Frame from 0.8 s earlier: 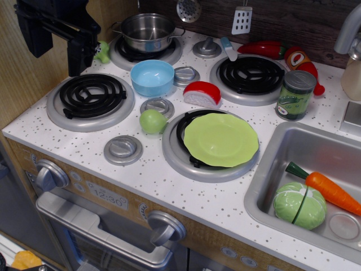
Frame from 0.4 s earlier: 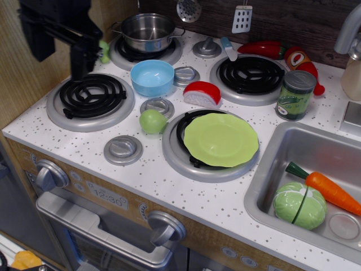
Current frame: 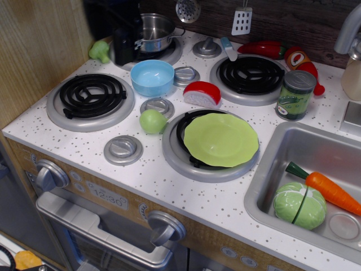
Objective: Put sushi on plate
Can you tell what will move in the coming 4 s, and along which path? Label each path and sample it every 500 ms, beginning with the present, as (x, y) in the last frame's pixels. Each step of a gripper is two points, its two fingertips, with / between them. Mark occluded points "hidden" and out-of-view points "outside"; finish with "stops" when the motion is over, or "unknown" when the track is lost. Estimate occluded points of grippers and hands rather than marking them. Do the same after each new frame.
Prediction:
red and white toy sushi: (202, 94) (202, 94) (202, 94) (202, 94) (202, 93) (203, 93) (205, 93) (206, 93) (212, 106)
black robot gripper: (122, 64)/(99, 40) (170, 73)/(157, 50) (198, 82)/(193, 60) (198, 91)/(195, 69) (198, 100)/(197, 78) (198, 108)/(198, 86) (204, 110)/(197, 90) (209, 112)/(195, 94) (217, 123)/(197, 106)

